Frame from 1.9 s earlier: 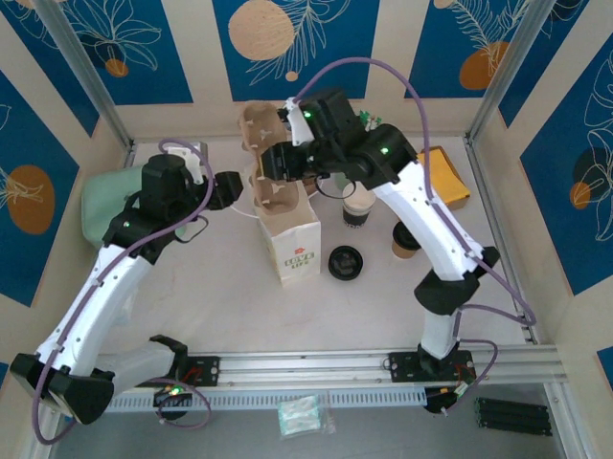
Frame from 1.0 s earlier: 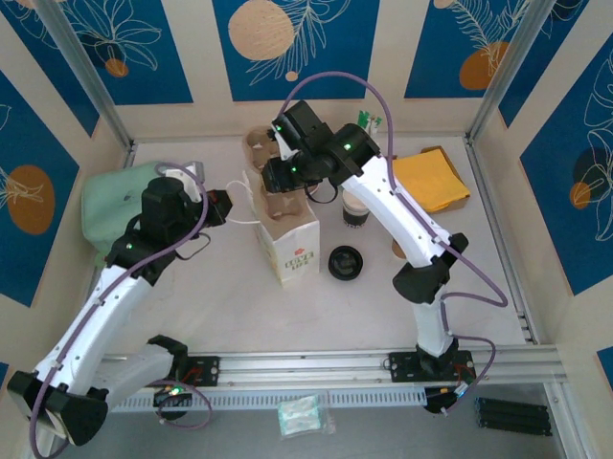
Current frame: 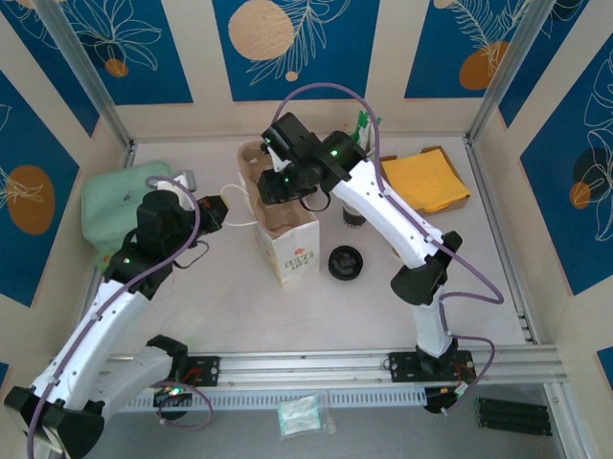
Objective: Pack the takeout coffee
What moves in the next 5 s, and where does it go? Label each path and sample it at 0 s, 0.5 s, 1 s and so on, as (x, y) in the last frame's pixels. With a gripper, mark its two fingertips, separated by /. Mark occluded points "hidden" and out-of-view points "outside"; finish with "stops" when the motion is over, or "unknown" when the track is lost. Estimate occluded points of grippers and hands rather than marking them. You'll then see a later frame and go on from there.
brown pulp cup carrier: (272, 187) (274, 194) (276, 201) (277, 208) (278, 211) (279, 213) (279, 216) (279, 218) (280, 221) (280, 225) (280, 227)
robot's right gripper: (268, 195)/(281, 191) (275, 202)/(287, 198) (276, 213)/(287, 209) (277, 218)/(289, 213) (280, 221)/(292, 215) (283, 223)/(294, 217) (283, 227)/(294, 221) (283, 228)/(294, 222) (283, 234)/(294, 228) (286, 240)/(297, 235) (287, 248)/(298, 243)

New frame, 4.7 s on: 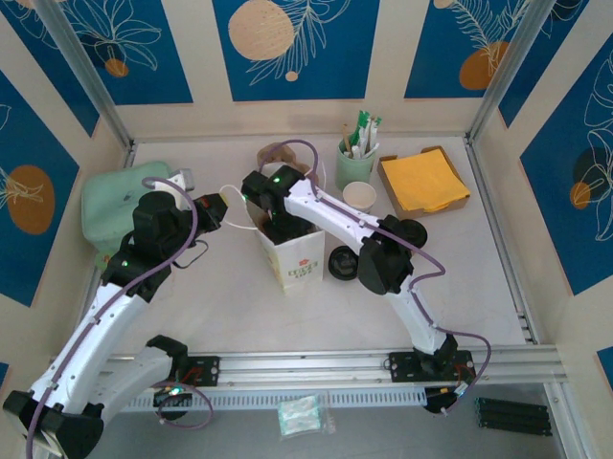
robot's right gripper: (288, 245)/(299, 239) (287, 251)/(299, 246) (282, 255)/(302, 246) (275, 249)/(299, 238) (268, 234)/(295, 224) (261, 224)/(289, 214) (260, 218)/(288, 208) (261, 215)/(289, 204) (259, 216)/(287, 205) (260, 215)/(289, 204) (263, 211)/(292, 199)

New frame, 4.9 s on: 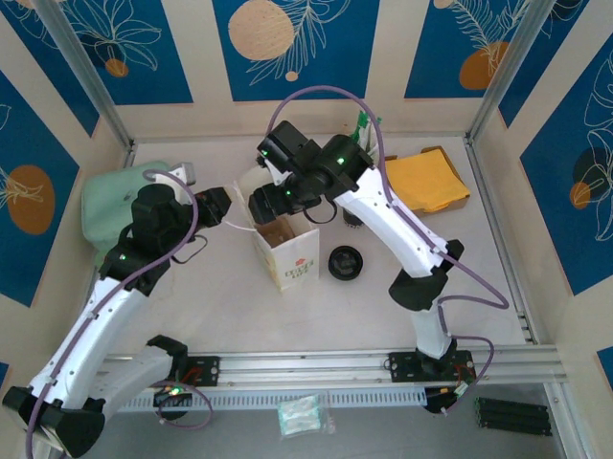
brown coffee cup with black lid: hidden hidden hidden (408, 239) (408, 239) (408, 240) (407, 241) (402, 244) (397, 247) (393, 251) (393, 252)
robot's left gripper: (220, 193)/(227, 191) (209, 190)/(231, 183) (205, 182)/(234, 174) (262, 173)/(292, 175) (319, 189)/(351, 200) (331, 199)/(363, 211) stops
robot's right gripper: (262, 213)/(290, 201) (276, 201)/(309, 186) (344, 185)/(385, 180) (388, 204)/(425, 214) (402, 217)/(434, 227) (401, 227)/(434, 233) (396, 231)/(428, 236) (396, 233)/(424, 236) (392, 236)/(416, 237) (385, 246)/(409, 245) (385, 248)/(411, 246)

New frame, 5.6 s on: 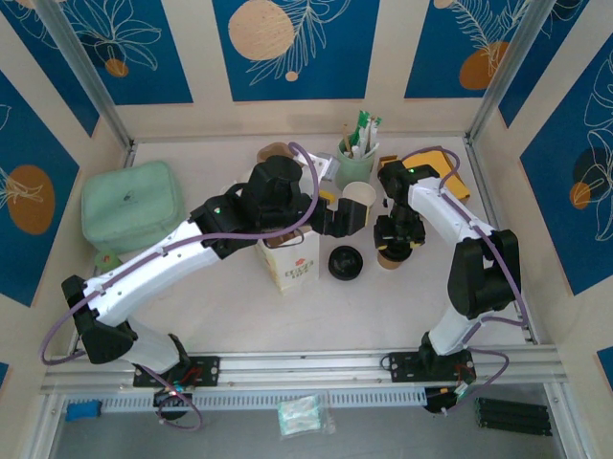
brown coffee cup with black lid: (394, 251) (390, 241) (386, 231) (378, 224) (362, 217) (335, 211) (303, 206) (282, 205) (278, 208) (275, 211) (274, 215)
robot's left gripper: (336, 200)/(367, 212) (335, 200)/(366, 212) (326, 200)/(358, 212) (306, 196)/(341, 209) (278, 203)/(315, 216) (243, 200)/(283, 210) (205, 195)/(245, 196) (205, 199)/(240, 197) (223, 202)/(232, 201) (231, 204)/(231, 204) (232, 206)/(232, 206)
robot's right gripper: (386, 248)/(409, 245) (386, 241)/(409, 238) (382, 230)/(406, 227) (378, 220)/(403, 217) (368, 224)/(393, 217) (333, 199)/(359, 191) (295, 203)/(320, 194) (279, 207)/(302, 198) (275, 208)/(298, 199) (270, 214)/(292, 204) (267, 218)/(289, 207)

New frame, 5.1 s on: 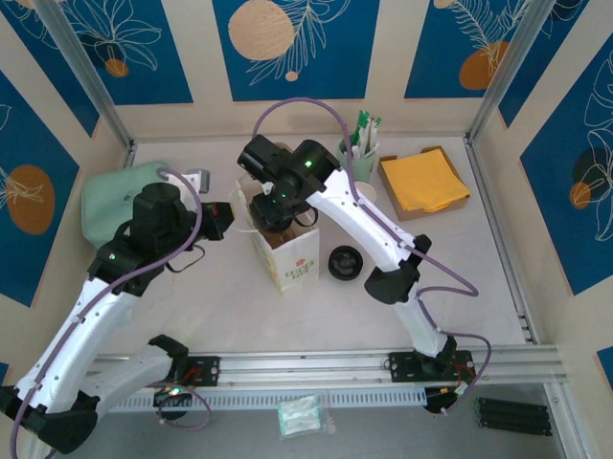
brown coffee cup with black lid: (274, 216) (274, 221) (276, 227) (279, 230) (279, 230) hidden hidden hidden hidden hidden hidden
robot's right gripper: (267, 219)/(288, 208) (269, 226)/(289, 214) (272, 232)/(292, 220) (276, 241)/(295, 227) (277, 243)/(296, 229) (276, 247)/(295, 233) stops

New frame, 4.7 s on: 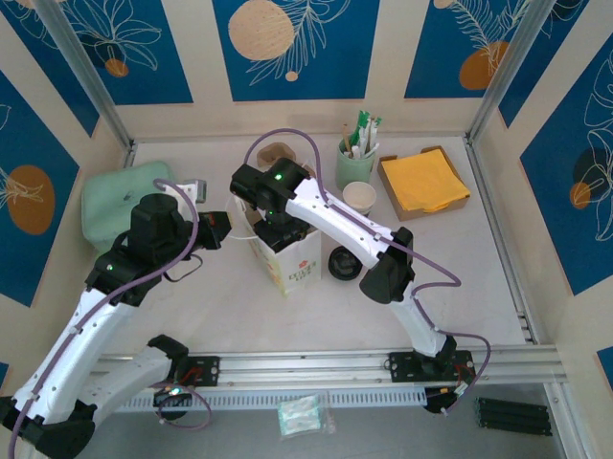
robot's right gripper: (277, 247)/(295, 233) (280, 249)/(298, 235) (282, 250)/(300, 237) (279, 246)/(297, 234) (281, 251)/(299, 238) (283, 255)/(301, 242) (284, 255)/(302, 242) (286, 259)/(304, 247) stops

